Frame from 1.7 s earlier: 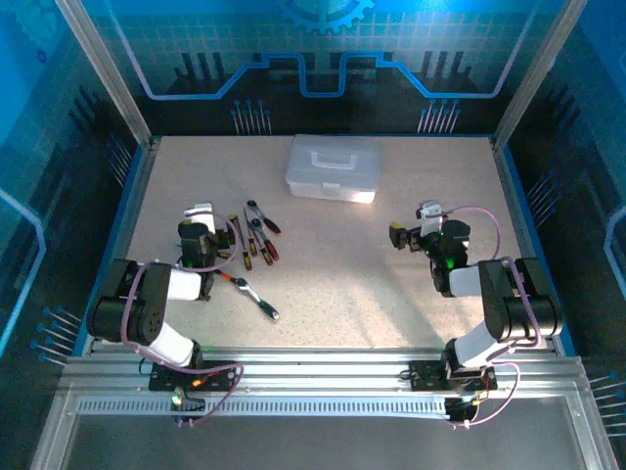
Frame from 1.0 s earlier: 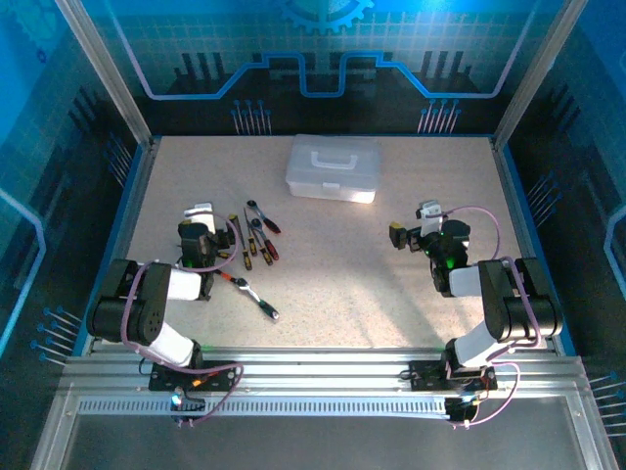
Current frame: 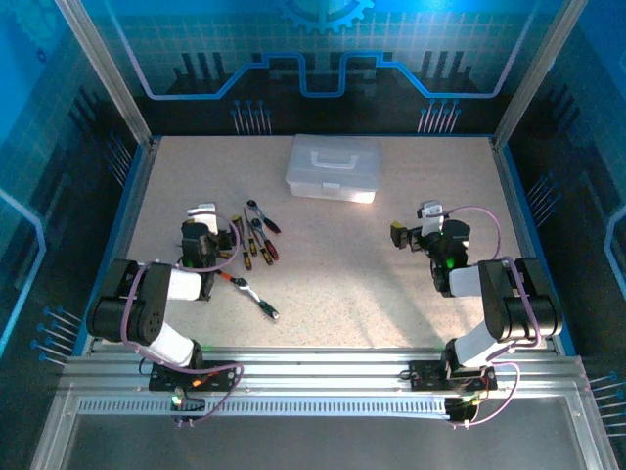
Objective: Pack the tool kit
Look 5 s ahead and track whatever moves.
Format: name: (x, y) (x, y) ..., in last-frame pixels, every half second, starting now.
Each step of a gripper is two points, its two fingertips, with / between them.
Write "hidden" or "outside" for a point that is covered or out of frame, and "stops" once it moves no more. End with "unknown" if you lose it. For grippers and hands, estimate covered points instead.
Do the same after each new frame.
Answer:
clear plastic toolbox: (334, 168) (334, 168) (334, 168) (334, 168) (334, 168) (334, 168) (341, 169) (344, 169) (344, 169) (346, 168) (354, 184)
robot's left gripper: (201, 219)/(234, 217) (199, 212)/(232, 210) (176, 171)/(211, 159) (217, 176)/(243, 157) (274, 154)/(302, 148) (283, 165)/(310, 160) (301, 195)/(327, 193) (324, 215)/(349, 214) (290, 148)/(322, 147) (293, 153)/(321, 150) (304, 174)/(329, 172)
robot's right gripper: (396, 222)/(427, 214) (397, 216)/(429, 208) (423, 176)/(456, 183) (415, 214)/(443, 227) (412, 212)/(440, 225) (411, 213)/(440, 226) (420, 213)/(449, 226) (423, 212)/(452, 227) (419, 211)/(445, 225) (415, 183)/(439, 197) (406, 190)/(428, 202)

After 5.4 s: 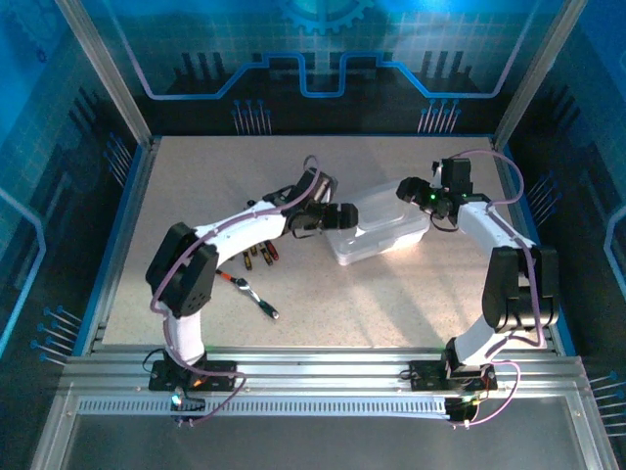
clear plastic toolbox: (376, 221) (374, 245) (374, 245) (360, 242) (355, 244) (351, 242) (347, 240) (345, 237) (343, 235) (344, 232) (353, 229)
robot's left gripper: (327, 221)/(353, 220) (321, 250)/(355, 254) (333, 212)/(366, 223) (332, 235)/(363, 245) (329, 222)/(363, 231) (328, 228)/(360, 237) (321, 228)/(346, 230) (318, 226)/(341, 228) (316, 224)/(339, 226) (313, 218)/(337, 220) (313, 214)/(337, 216)
robot's right gripper: (401, 191)/(422, 202) (383, 184)/(406, 193) (411, 217)/(434, 231) (384, 206)/(401, 220) (391, 197)/(407, 210) (390, 230)/(406, 243) (381, 227)/(391, 240) (372, 229)/(378, 242) (372, 226)/(374, 239) (380, 221)/(379, 233) (400, 217)/(405, 229)

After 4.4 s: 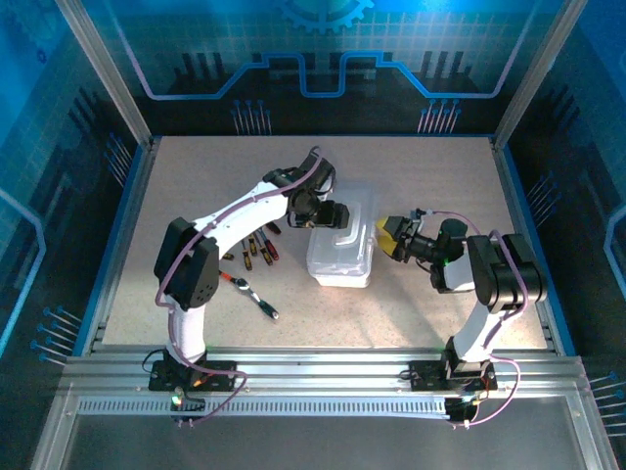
clear plastic toolbox: (342, 233) (351, 230) (361, 227) (372, 225) (391, 226) stops
robot's left gripper: (316, 223)/(339, 224) (312, 214)/(336, 216) (322, 215)/(347, 218) (350, 217)/(374, 214) (364, 221)/(386, 215) (353, 226)/(380, 222) (328, 245)/(353, 242) (312, 244)/(336, 242) (311, 239)/(335, 239) (320, 220)/(346, 218) (346, 193)/(385, 196)
robot's right gripper: (377, 223)/(377, 237) (397, 221)/(399, 233) (402, 223)/(413, 235) (403, 220)/(414, 232) (405, 213)/(418, 226) (400, 208)/(414, 219) (378, 199)/(395, 205) (363, 195)/(383, 199) (354, 195)/(374, 197) (391, 183)/(411, 189) (436, 219)/(456, 235)

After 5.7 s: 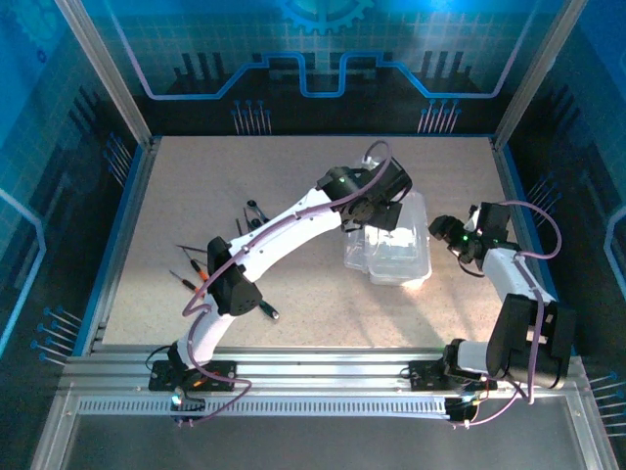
clear plastic toolbox: (388, 224) (388, 228) (378, 226) (366, 222) (359, 217) (354, 212) stops
green-handled ratchet wrench: (257, 299) (257, 299) (257, 299) (257, 299) (257, 299) (257, 299) (257, 299) (257, 299) (255, 301) (262, 298) (270, 289)
robot's left gripper: (347, 204)/(385, 215) (349, 218)/(378, 228) (321, 227)/(349, 231) (308, 227)/(333, 224) (282, 236)/(308, 230) (232, 234)/(262, 220) (227, 289)/(241, 280) (244, 300)/(257, 289) (248, 298)/(252, 295) (253, 296)/(255, 295) (266, 281)/(267, 280)
robot's right gripper: (434, 227)/(450, 242) (425, 234)/(436, 242) (424, 238)/(431, 243) (419, 229)/(424, 233) (409, 217)/(415, 220) (401, 203)/(414, 209) (397, 187)/(412, 190) (389, 208)/(404, 210) (385, 211)/(400, 212) (387, 209)/(402, 211) (370, 217)/(384, 217)

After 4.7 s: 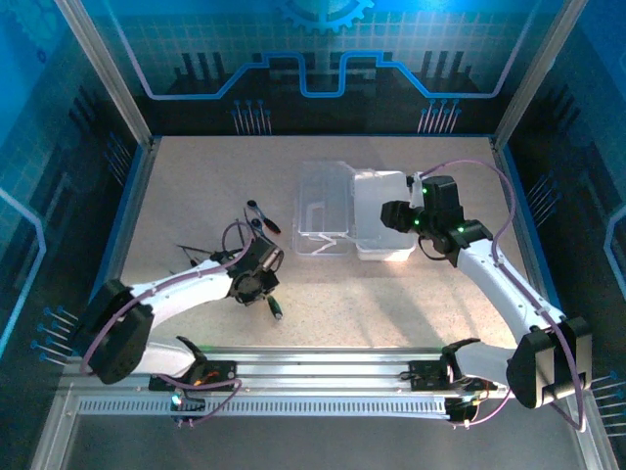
green-handled ratchet wrench: (267, 295) (271, 286) (274, 278) (274, 275) (273, 275) (273, 274) (271, 274) (270, 273) (277, 252) (317, 203) (394, 184)
robot's left gripper: (263, 288)/(265, 287) (266, 279)/(268, 278) (269, 270)/(271, 269) (270, 267)/(272, 266) (271, 267)/(272, 266) (267, 267)/(268, 266) (266, 268)/(267, 267) (263, 268)/(267, 265) (232, 251)/(256, 231) (223, 261)/(250, 242) (236, 277)/(259, 259)
robot's right gripper: (385, 210)/(399, 211) (354, 231)/(370, 229) (311, 283)/(325, 275) (286, 294)/(300, 288) (277, 288)/(285, 286) (278, 285)/(280, 284) (271, 287)/(278, 286) (273, 286)/(276, 286) (281, 281)/(284, 280) (319, 214)/(322, 214) (402, 199)/(405, 201)

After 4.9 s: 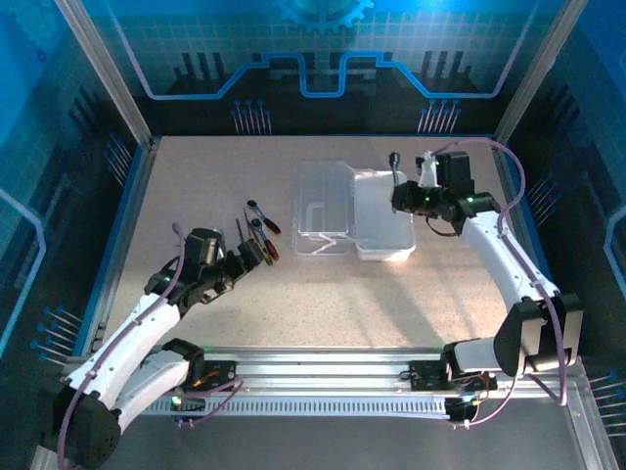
green-handled ratchet wrench: (395, 182) (389, 193) (383, 203) (374, 209) (365, 215) stops
robot's left gripper: (235, 272)/(259, 254) (234, 258)/(258, 239) (241, 253)/(264, 234) (244, 252)/(266, 233) (244, 252)/(267, 232) (241, 249)/(262, 232) (230, 243)/(251, 227) (247, 224)/(259, 214) (252, 205)/(260, 200) (251, 211)/(260, 206) (257, 211)/(263, 207)
robot's right gripper: (393, 196)/(396, 197) (396, 213)/(400, 215) (381, 214)/(384, 216) (377, 221)/(381, 223) (374, 221)/(381, 223) (396, 207)/(397, 207) (394, 223)/(410, 226) (393, 233)/(395, 233) (394, 228)/(400, 229) (391, 233)/(399, 235) (391, 235)/(399, 238)

